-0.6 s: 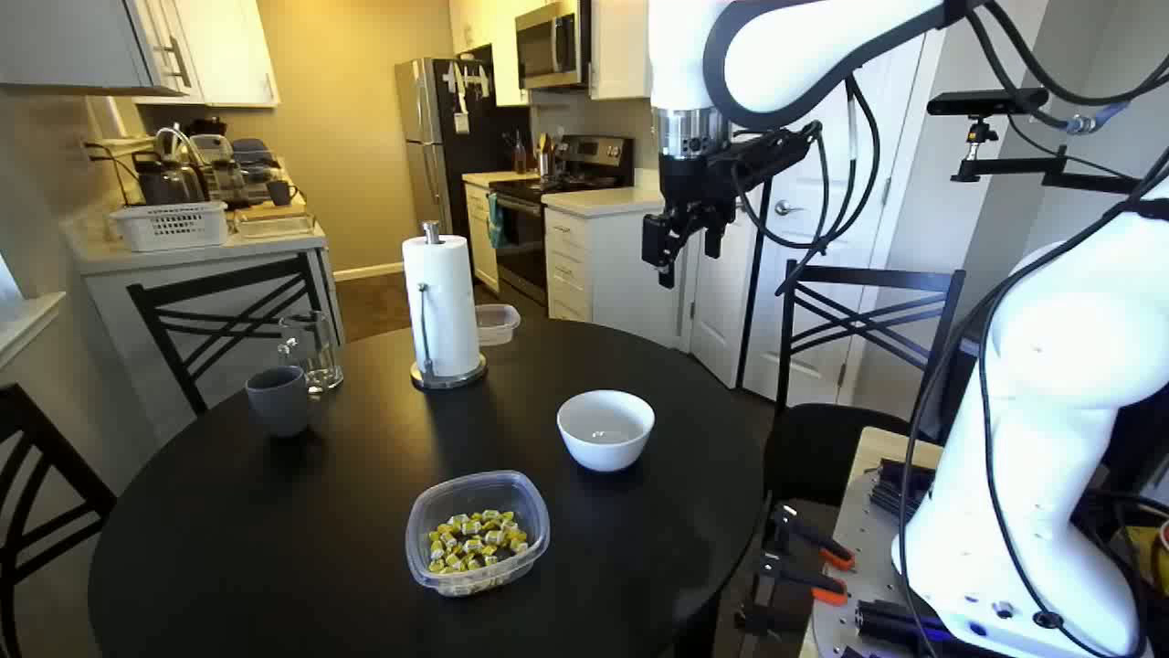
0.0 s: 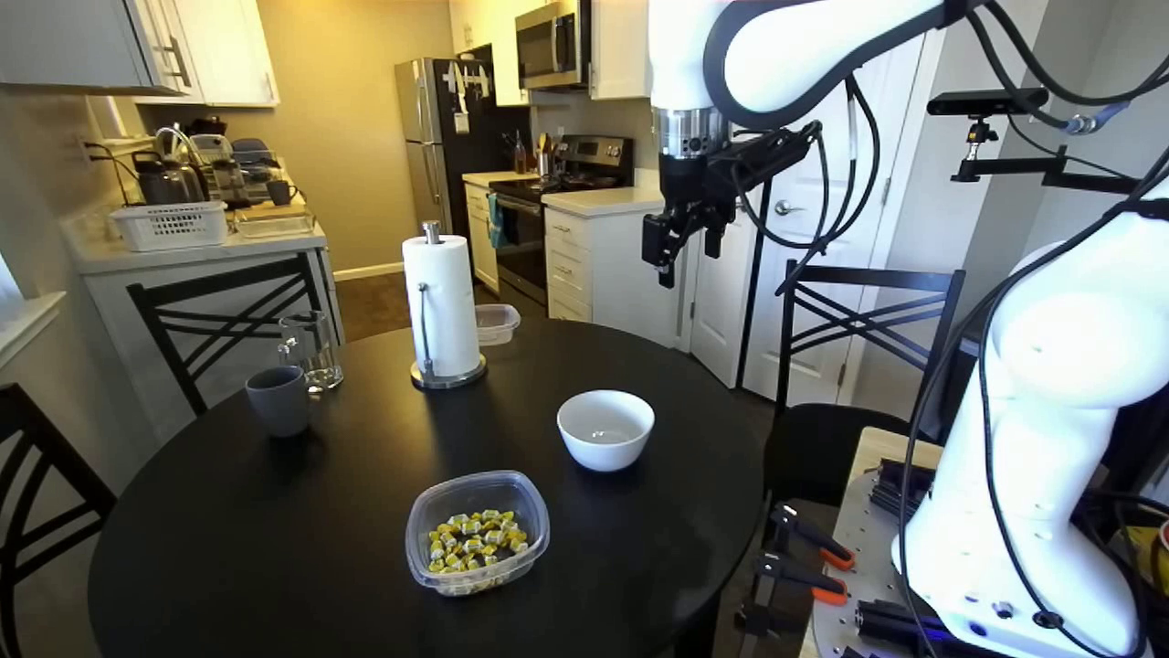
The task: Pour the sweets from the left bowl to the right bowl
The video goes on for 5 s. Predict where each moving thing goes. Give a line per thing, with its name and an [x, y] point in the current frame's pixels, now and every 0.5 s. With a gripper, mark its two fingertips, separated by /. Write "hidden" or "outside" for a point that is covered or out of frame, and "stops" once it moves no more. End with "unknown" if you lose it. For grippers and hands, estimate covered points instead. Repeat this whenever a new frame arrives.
clear plastic container: [479, 532] [479, 532] [479, 532] [479, 532] [479, 532] [479, 532] [479, 532] [480, 530] [482, 529] [479, 519] [461, 512]
yellow wrapped sweets: [477, 543] [477, 543] [477, 543] [477, 543] [477, 543] [477, 543] [477, 543] [478, 541] [480, 540] [481, 526] [467, 516]
gripper: [711, 257]/[669, 284] [674, 282]/[627, 307] [597, 361]/[533, 369] [585, 414]/[519, 411] [575, 488]/[508, 485] [562, 493]/[498, 493] [547, 500]/[503, 501] [556, 503]/[527, 505] [564, 504]/[527, 508] [548, 506]/[538, 507] [516, 483]/[510, 484]

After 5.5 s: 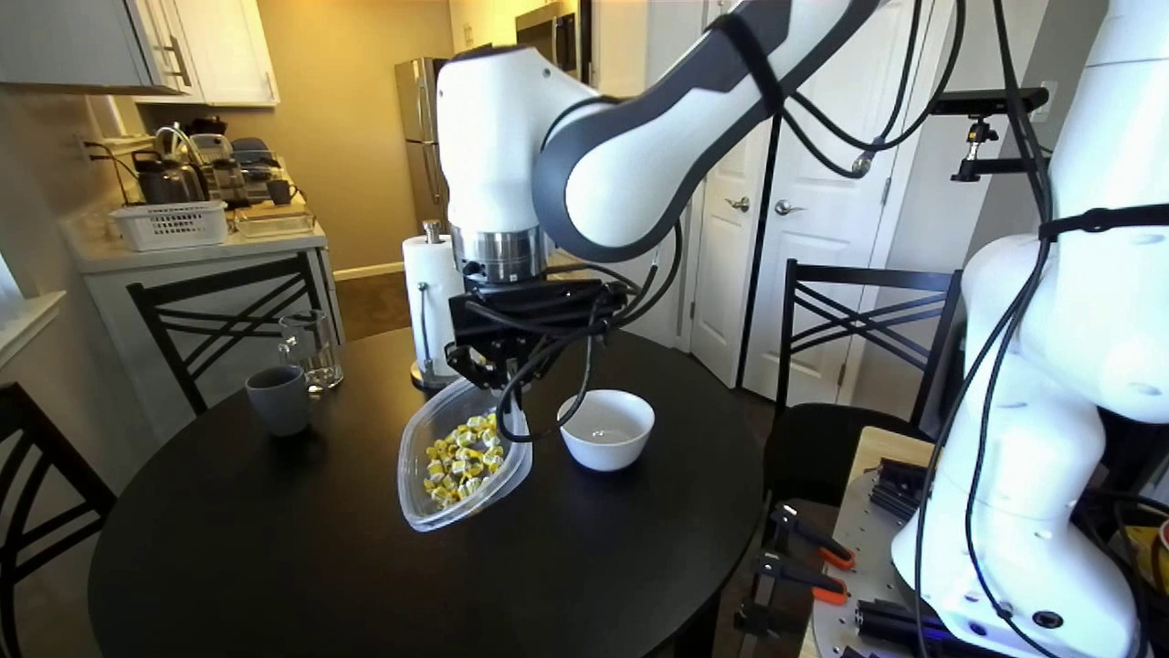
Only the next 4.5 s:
clear plastic container: [464, 453] [512, 403] [594, 342] [667, 325] [672, 351] [666, 353] [661, 339] [676, 357] [679, 345] [681, 332]
yellow wrapped sweets: [464, 459] [511, 411] [590, 345] [658, 346] [661, 378] [624, 416] [612, 425] [613, 430] [610, 433] [607, 437]
gripper: [515, 405]/[509, 407] [543, 363]/[537, 364] [622, 301]/[617, 303] [691, 276]/[687, 279] [687, 308]/[683, 310] [680, 315]/[676, 318] [672, 304]/[668, 306] [686, 328]/[682, 330] [675, 329]/[671, 331] [686, 297]/[682, 300]

